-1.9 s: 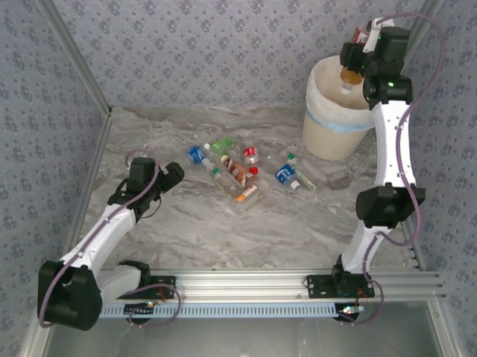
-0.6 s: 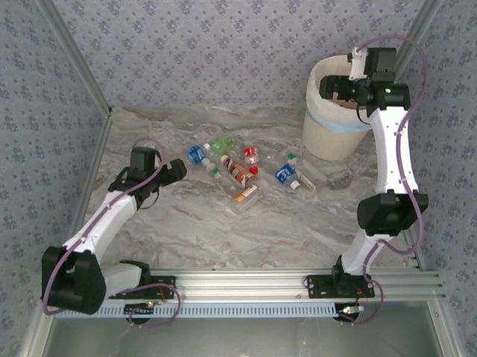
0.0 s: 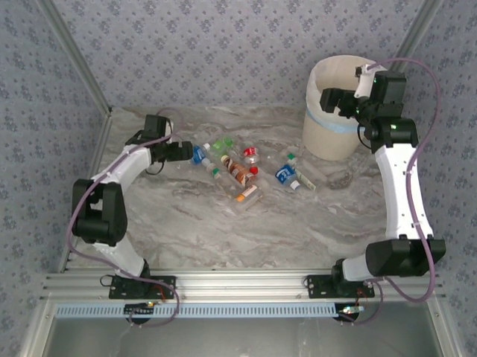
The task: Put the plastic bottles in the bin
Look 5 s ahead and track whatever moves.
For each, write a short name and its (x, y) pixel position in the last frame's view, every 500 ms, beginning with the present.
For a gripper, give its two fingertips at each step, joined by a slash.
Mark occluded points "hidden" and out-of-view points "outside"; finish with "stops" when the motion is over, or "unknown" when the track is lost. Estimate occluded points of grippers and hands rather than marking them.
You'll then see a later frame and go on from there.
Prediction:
clear bottle with blue label: (192, 157) (193, 157) (191, 157) (187, 156) (204, 151) (236, 151) (248, 150) (251, 147) (281, 129) (320, 94) (347, 69)
robot's left gripper: (163, 155)/(188, 152) (174, 163)/(194, 164) (177, 171)/(193, 172) (173, 172)/(187, 172) (188, 168)/(203, 169) (224, 166)/(235, 171) (238, 161)/(248, 167) (239, 162)/(250, 168) (212, 154)/(234, 161) (174, 163)/(198, 158) (167, 168)/(192, 161)
robot's right gripper: (327, 94)/(357, 98) (331, 100)/(363, 103) (333, 103)/(364, 106) (319, 121)/(347, 126) (303, 130)/(326, 138) (263, 128)/(279, 135) (246, 138)/(262, 142) (248, 139)/(259, 141) (281, 122)/(293, 125) (323, 71)/(337, 78) (353, 55)/(365, 67)

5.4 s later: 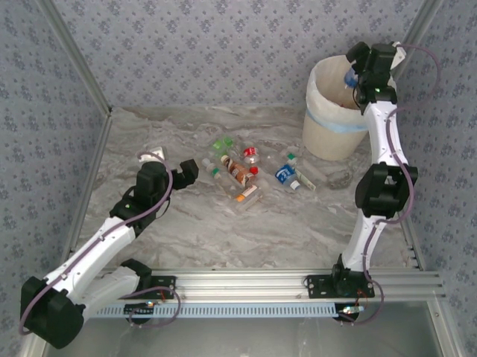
clear bottle with blue label: (352, 77) (340, 100) (339, 100) (338, 100) (338, 100) (338, 100) (338, 100) (338, 100) (338, 100) hidden hidden
clear bottle with green cap: (304, 172) (304, 172) (304, 172) (304, 172) (304, 172) (304, 172) (303, 172) (302, 173) (303, 166) (308, 112) (311, 68)
robot's right gripper: (360, 49)/(375, 70) (357, 56)/(377, 76) (343, 66)/(370, 80) (313, 104)/(339, 108) (293, 154)/(316, 150) (301, 173)/(320, 165) (292, 175)/(312, 167) (292, 177)/(308, 170) (293, 173)/(306, 166) (292, 137)/(305, 128) (314, 65)/(331, 57)

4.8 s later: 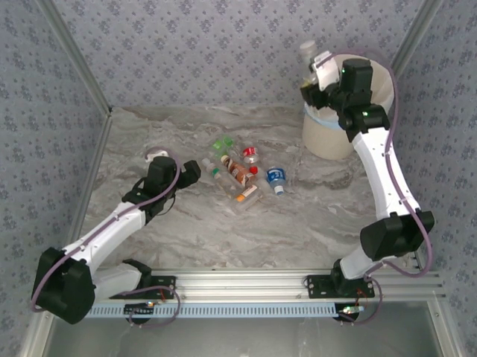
clear bottle with green cap: (311, 68) hidden hidden (350, 99) stops
clear bottle with blue label: (275, 173) (275, 173) (275, 173) (274, 173) (274, 173) (275, 173) (274, 173) (275, 173) (276, 173) (277, 167) (278, 159)
robot's left gripper: (170, 176)/(193, 166) (167, 175)/(190, 164) (166, 177)/(188, 166) (166, 178)/(188, 166) (169, 181)/(192, 170) (181, 176)/(202, 164) (205, 190)/(228, 182) (207, 190)/(230, 183) (200, 187)/(223, 177) stops
robot's right gripper: (305, 86)/(321, 77) (332, 64)/(347, 57) (341, 79)/(366, 66) (331, 76)/(360, 65) (314, 80)/(345, 76) (272, 118)/(300, 112) (272, 143)/(297, 144) (267, 156)/(289, 158) (264, 167)/(283, 169) (266, 165)/(281, 166) (268, 149)/(282, 150)

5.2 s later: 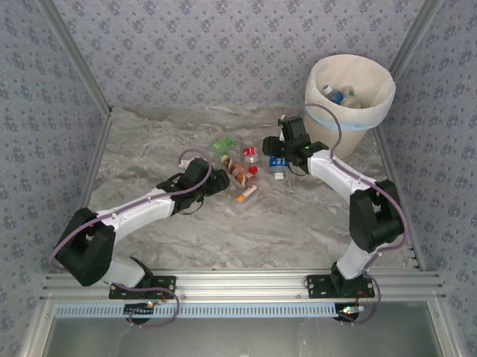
clear bottle with blue label: (278, 156) (285, 132) (333, 91) (354, 77) (364, 94) (366, 100) hidden (366, 100) stops
clear bottle with green cap: (227, 184) (227, 184) (227, 184) (227, 184) (227, 184) (227, 184) (227, 184) (227, 184) hidden (225, 184) (219, 172)
clear bottle with orange label: (249, 196) (249, 196) (249, 196) (249, 196) (249, 196) (249, 196) (249, 196) (249, 196) (249, 196) (251, 197) (257, 201)
robot's left gripper: (200, 188)/(223, 178) (200, 188)/(222, 178) (199, 187)/(221, 177) (199, 186)/(221, 175) (196, 187)/(218, 175) (197, 189)/(219, 177) (203, 183)/(223, 170) (219, 189)/(240, 178) (217, 193)/(234, 185) (215, 198)/(229, 194) (210, 186)/(224, 185)
robot's right gripper: (267, 145)/(282, 146) (271, 123)/(285, 123) (329, 70)/(344, 73) (355, 54)/(370, 60) (366, 69)/(390, 76) (367, 76)/(398, 86) (347, 91)/(377, 102) (337, 112)/(365, 123) (335, 114)/(363, 125) (332, 115)/(359, 126) (310, 126)/(336, 133)

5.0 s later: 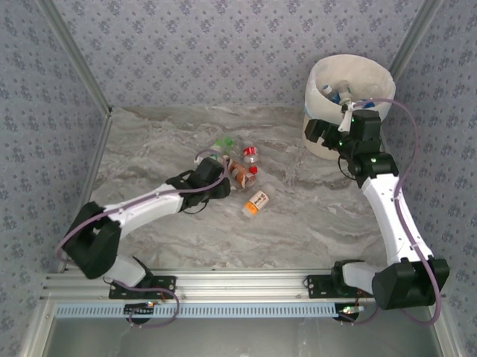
clear bottle with green cap: (218, 171) (232, 160) (246, 154) (275, 148) (318, 116) (337, 83) (338, 86) stops
clear bottle with orange label: (258, 202) (267, 209) (277, 216) (286, 223) (289, 225) (284, 221) (276, 215) (268, 209) (266, 207) (269, 210) (276, 215)
robot's left gripper: (210, 187)/(225, 185) (223, 170)/(236, 173) (238, 163)/(249, 169) (250, 174)/(268, 189) (239, 180)/(261, 194) (218, 177)/(242, 184) (213, 176)/(238, 181) (209, 176)/(234, 181) (203, 174)/(228, 175) (194, 180)/(218, 178) (183, 182)/(207, 175)
robot's right gripper: (311, 125)/(336, 133) (273, 129)/(294, 133) (241, 130)/(259, 132) (261, 126)/(270, 128) (316, 94)/(327, 98) (351, 47)/(361, 52) (361, 40)/(370, 50) (362, 57)/(373, 74) (358, 49)/(382, 67) (322, 99)/(348, 112) (290, 169)/(313, 184)

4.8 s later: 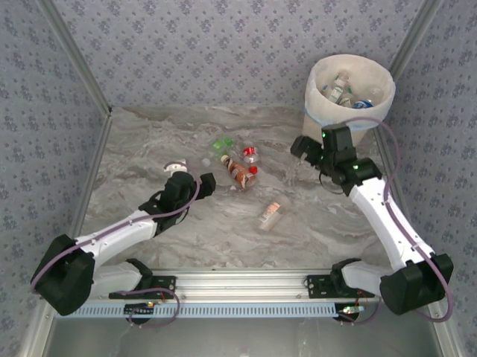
clear bottle with orange label: (272, 213) (279, 217) (281, 219) (283, 217) (282, 206) (282, 182) (301, 132) (324, 101) (336, 92) (346, 86) (344, 90)
robot's left gripper: (185, 182)/(209, 176) (178, 183)/(202, 176) (177, 185)/(201, 177) (177, 185)/(201, 177) (177, 186)/(200, 177) (179, 182)/(200, 171) (178, 183)/(198, 170) (173, 183)/(193, 170) (171, 185)/(192, 172) (170, 186)/(191, 173) (172, 189)/(194, 176)
robot's right gripper: (298, 146)/(322, 160) (272, 200)/(294, 214) (271, 213)/(292, 226) (276, 217)/(289, 225) (273, 206)/(287, 211) (273, 172)/(288, 175) (290, 131)/(305, 135) (335, 64)/(350, 71) (360, 63)/(374, 72) (356, 67)/(379, 81) (360, 70)/(385, 86)

